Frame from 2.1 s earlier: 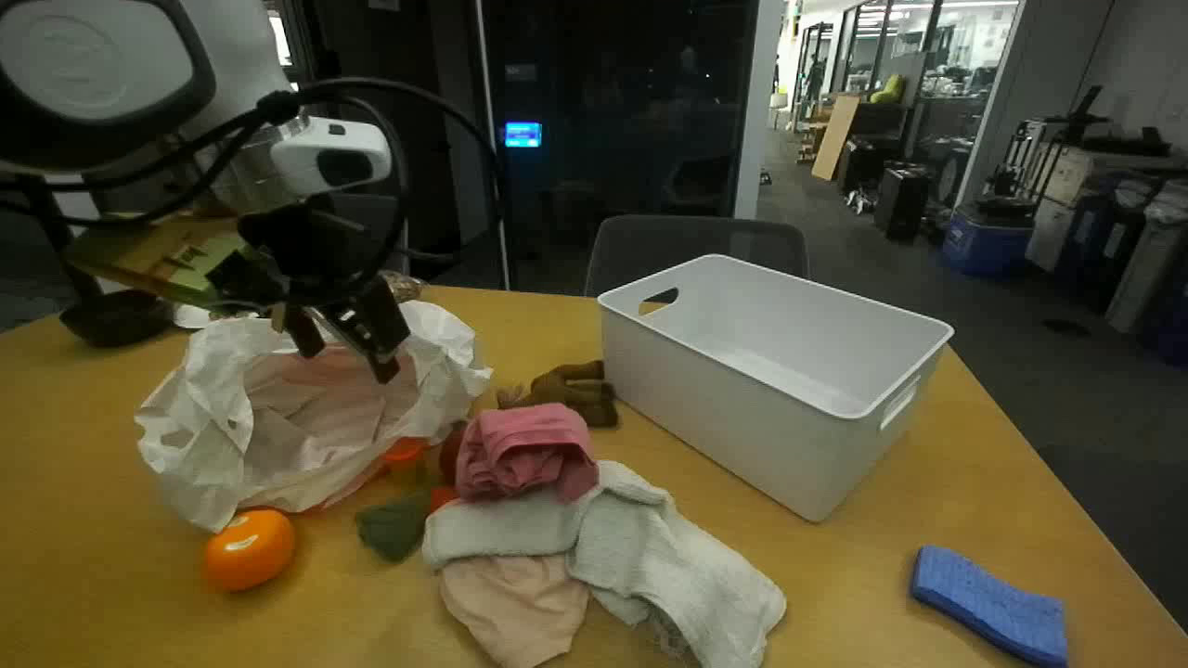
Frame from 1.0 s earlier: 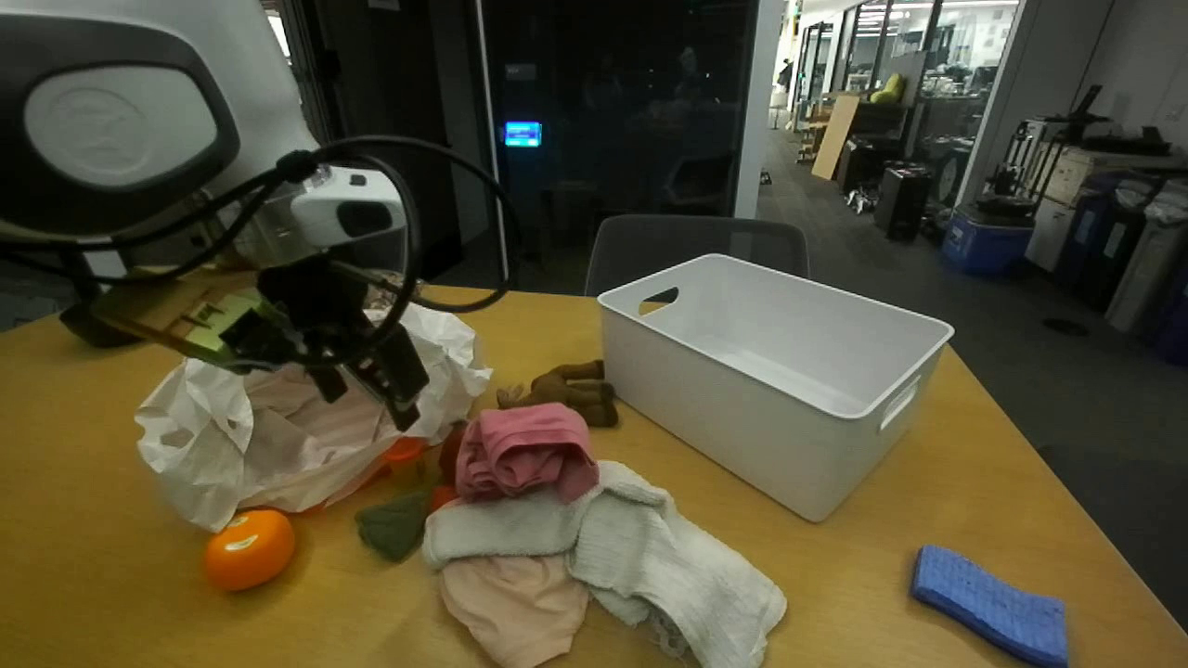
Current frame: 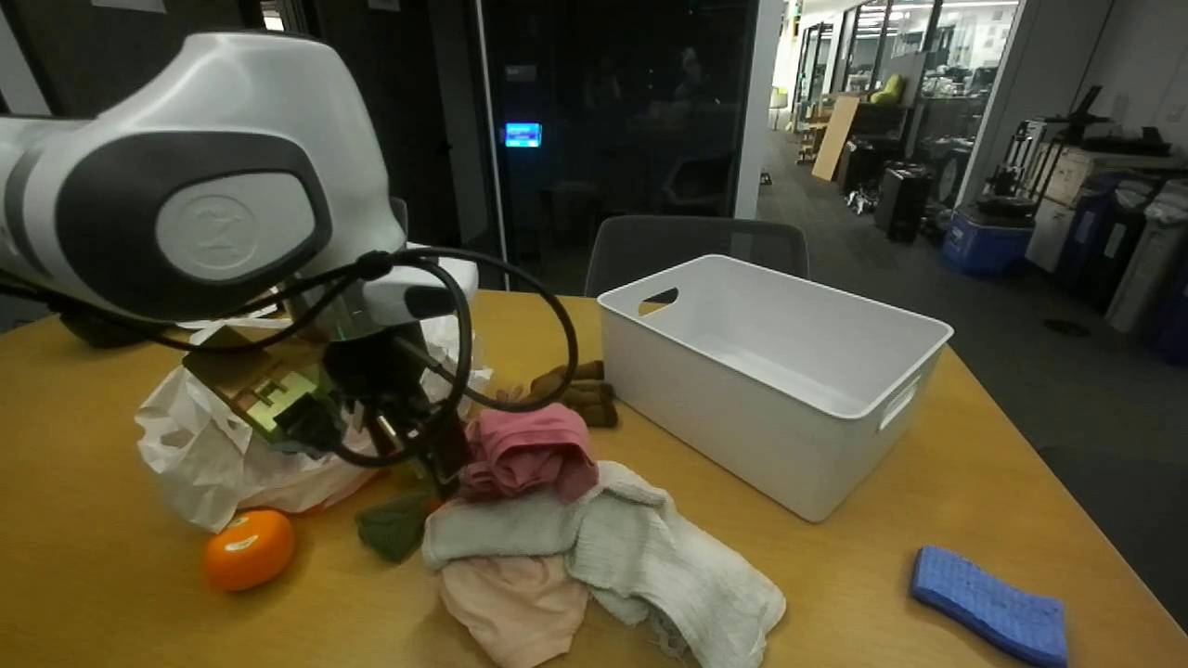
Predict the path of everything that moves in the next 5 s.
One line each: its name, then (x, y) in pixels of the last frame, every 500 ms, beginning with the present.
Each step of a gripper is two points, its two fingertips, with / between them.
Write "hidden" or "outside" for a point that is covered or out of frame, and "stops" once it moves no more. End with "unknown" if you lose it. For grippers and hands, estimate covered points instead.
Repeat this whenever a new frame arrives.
dark pink cloth: (525, 453) (533, 455) (569, 482) (608, 509) (682, 511) (734, 513) (746, 520) stops
light grey towel: (622, 555) (625, 556) (650, 575) (678, 592) (737, 596) (774, 597) stops
peach cloth: (514, 588) (515, 589) (532, 599) (552, 608) (617, 603) (662, 602) (670, 605) stops
gripper: (450, 493)/(394, 454) (492, 485)/(456, 436) (553, 578)/(531, 519) (576, 585)/(565, 551) (648, 569)/(644, 558) (698, 569)/(683, 534) (731, 561)/(686, 514) (678, 544)/(614, 510) (593, 531)/(522, 506) (503, 497)/(430, 483) (492, 531)/(419, 518)

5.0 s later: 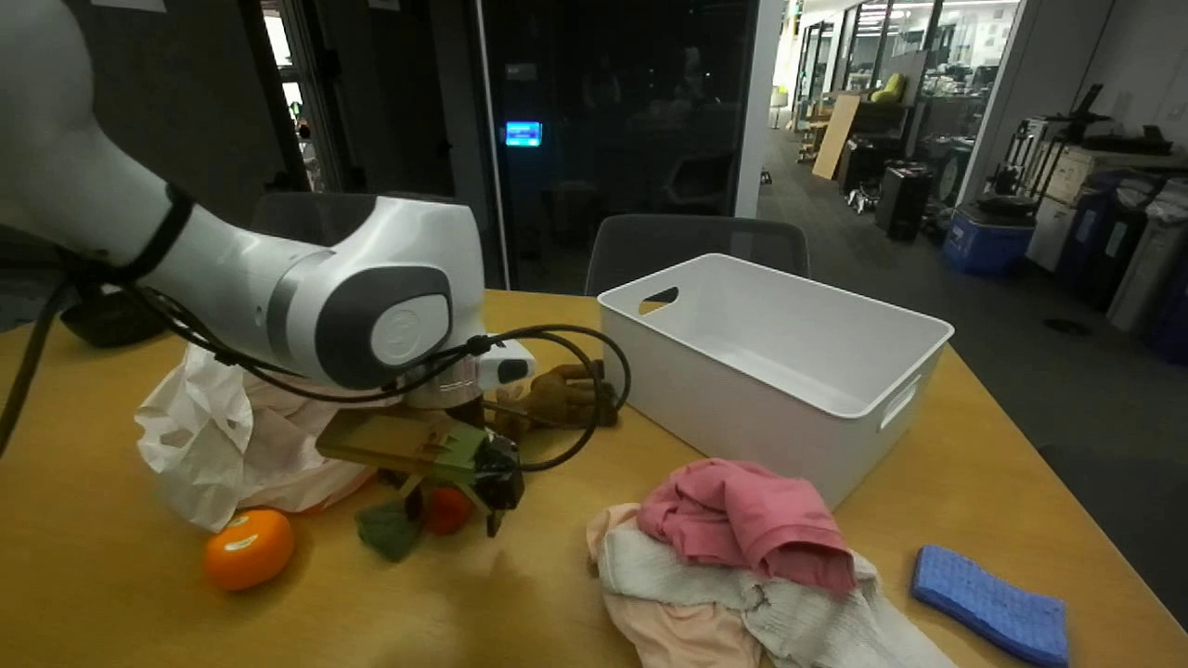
small red toy strawberry: (445, 508) (450, 510) (467, 504) (458, 439) (371, 369) (311, 385) (287, 404) (328, 407) (376, 417) hidden hidden
gripper: (492, 531)/(419, 518) (484, 543)/(433, 534) (496, 533)/(460, 529) (499, 456)/(462, 458) (411, 389)/(371, 396) (341, 394)/(299, 405) (317, 425)/(278, 439) (362, 411)/(330, 425) (390, 415)/(336, 435) (397, 392)/(327, 411) (428, 452)/(346, 456)

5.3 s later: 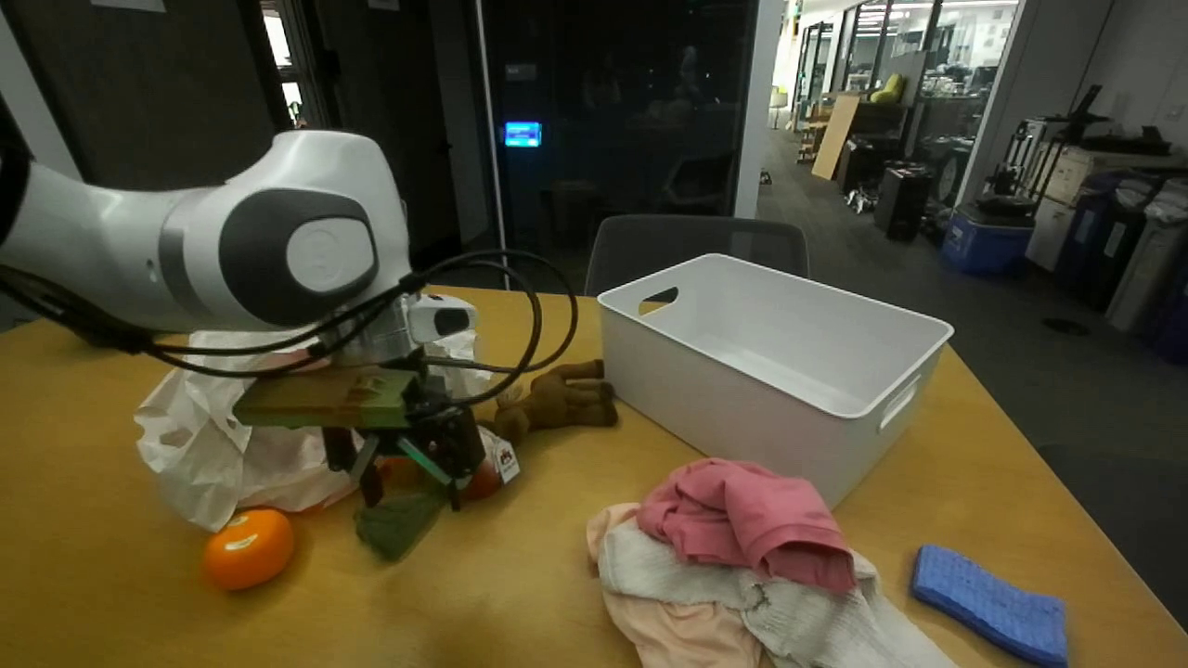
plush red radish with green leaves: (442, 486) (442, 486) (444, 486) (457, 497) (463, 509) (425, 459) (372, 369) (338, 395) (304, 422) (297, 422) (314, 424)
gripper: (459, 506)/(380, 505) (498, 483)/(430, 482) (513, 466)/(448, 465) (509, 473)/(478, 473) (531, 490)/(514, 494) (474, 429)/(457, 435) (399, 316)/(383, 324) (340, 348)/(323, 356) (335, 393)/(318, 400) (339, 383)/(324, 390) (377, 394)/(344, 407)

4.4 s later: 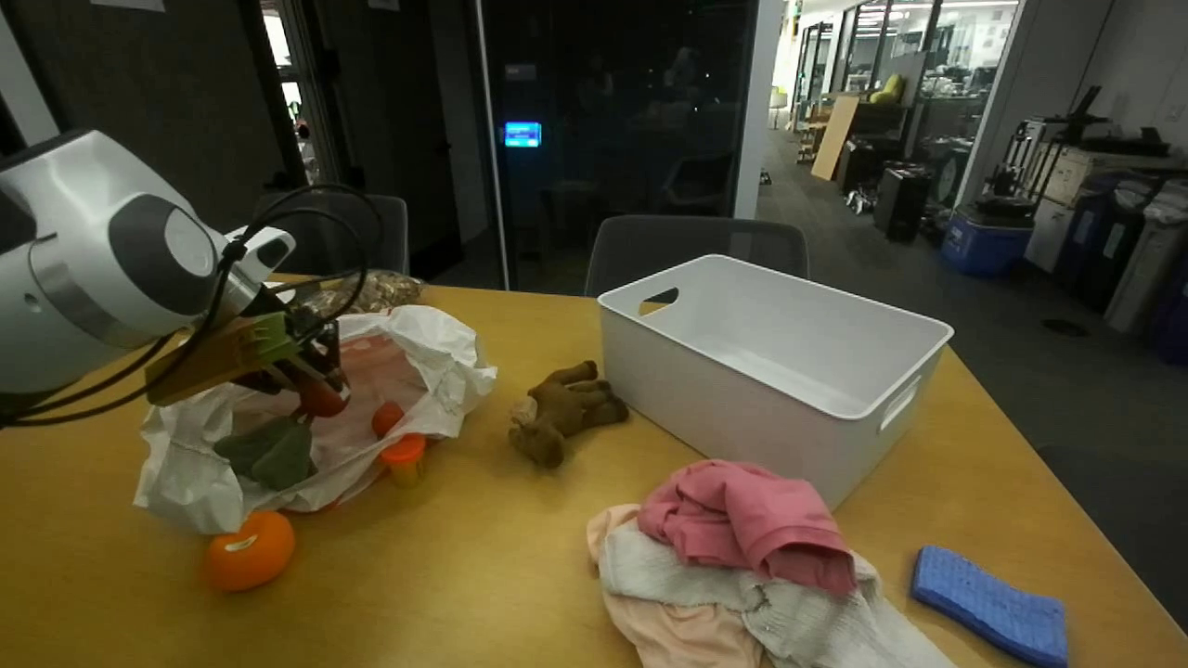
plush red radish with green leaves: (293, 421) (311, 424) (323, 427) stops
gripper: (337, 386)/(322, 393) (371, 394)/(346, 404) (384, 377)/(324, 399) (393, 370)/(326, 386) (404, 426)/(324, 430) (396, 542)/(300, 553) (351, 543)/(238, 578) (319, 523)/(209, 561) (312, 538)/(208, 571) (291, 560)/(187, 589) (296, 550)/(213, 576)

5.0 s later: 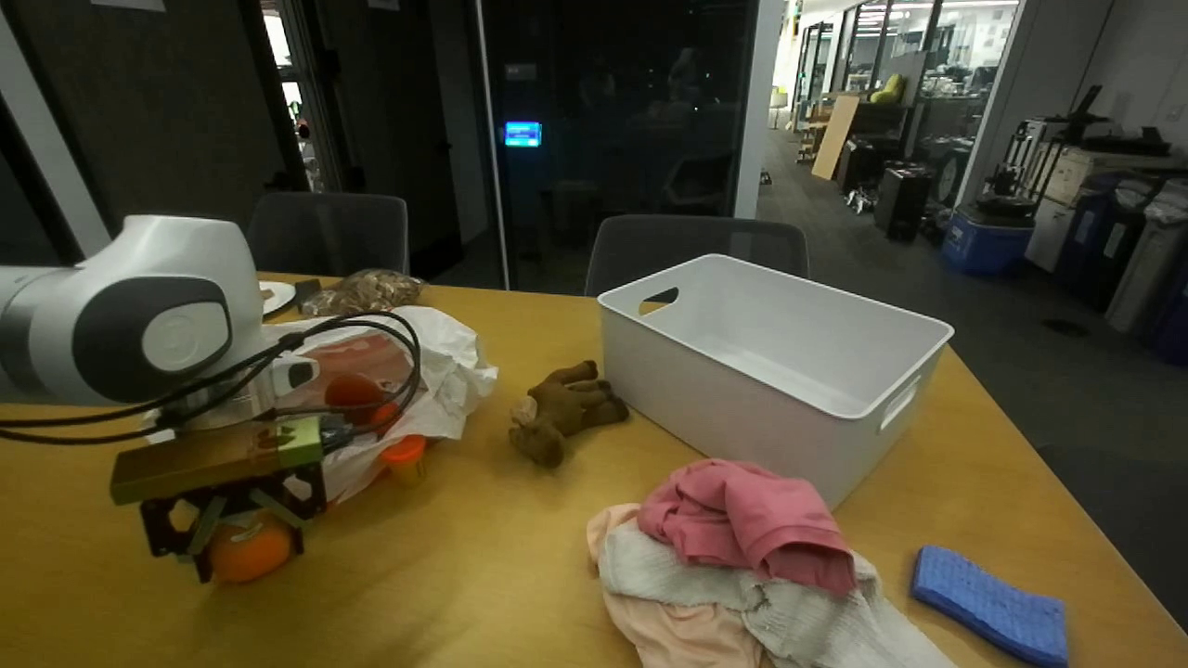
orange fruit: (249, 546) (288, 501) (328, 457) (357, 408) (360, 380) (365, 379) (368, 404) (339, 452) (345, 451) (345, 451) hidden
gripper: (296, 550)/(213, 576) (344, 531)/(271, 568) (377, 458)/(320, 501) (391, 393)/(344, 430) (395, 369)/(352, 403) (396, 371)/(354, 399) (405, 377)/(355, 407) (393, 373)/(339, 393) (412, 395)/(354, 410) (466, 482)/(395, 494) (476, 515)/(395, 539)

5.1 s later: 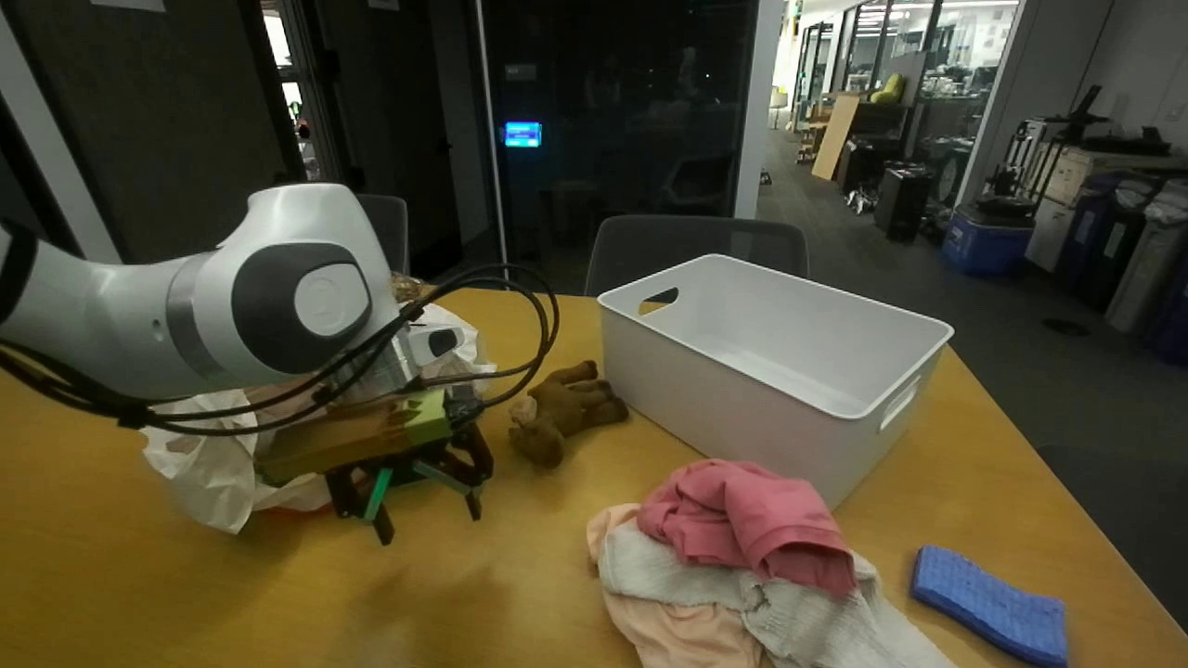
small yellow tub with orange lid: hidden (405, 456) (403, 457) (408, 459) (427, 460) (433, 469) (392, 454) (326, 399) (313, 374) (326, 371) (353, 382)
gripper: (475, 515)/(393, 539) (458, 499)/(378, 525) (445, 471)/(370, 500) (435, 465)/(363, 492) (442, 467)/(404, 485) (470, 476)/(439, 494) (433, 467)/(400, 489) (360, 403)/(328, 424) (339, 375)/(308, 393) (350, 373)/(322, 388) (393, 385)/(359, 401)

